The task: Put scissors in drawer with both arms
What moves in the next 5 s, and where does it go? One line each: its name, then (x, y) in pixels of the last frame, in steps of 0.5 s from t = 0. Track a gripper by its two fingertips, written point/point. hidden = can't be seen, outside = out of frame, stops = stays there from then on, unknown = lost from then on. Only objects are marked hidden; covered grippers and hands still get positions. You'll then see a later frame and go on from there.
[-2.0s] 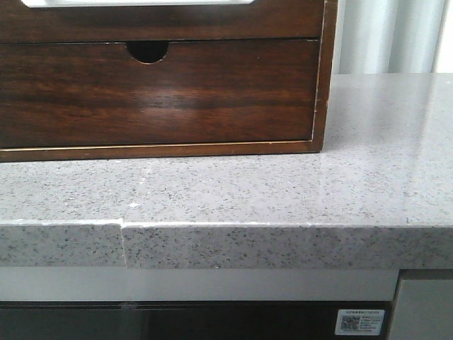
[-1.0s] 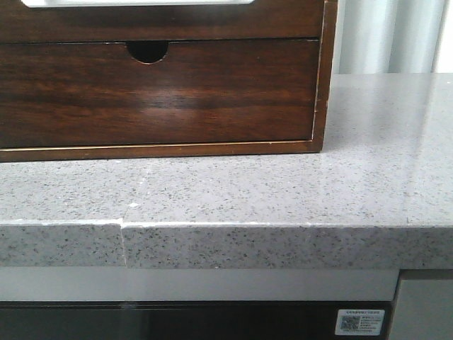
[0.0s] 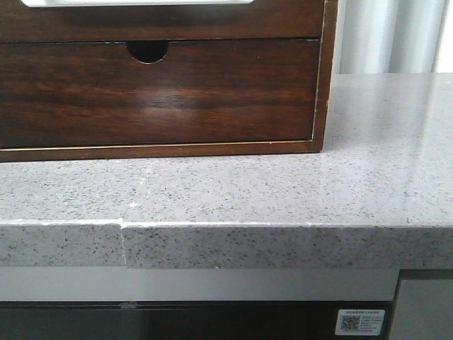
dark wooden drawer with white handle: (157, 20) (157, 20) (157, 20) (157, 20) (157, 20) (157, 20) (157, 20) (157, 20) (157, 20) (158, 19) (171, 23)
left gripper: outside outside outside outside outside outside (31, 18)/(14, 0) (56, 19)/(34, 0) (72, 8)/(56, 0) (72, 4)/(66, 0) outside

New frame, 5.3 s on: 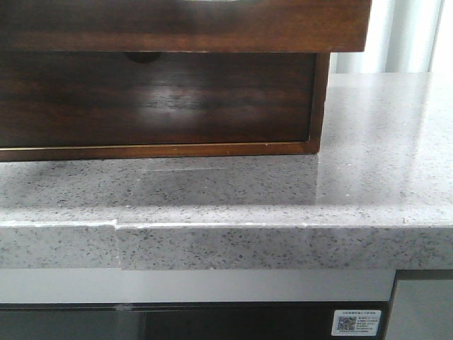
dark wooden drawer with white handle: (180, 25) (183, 30) (185, 34) stops

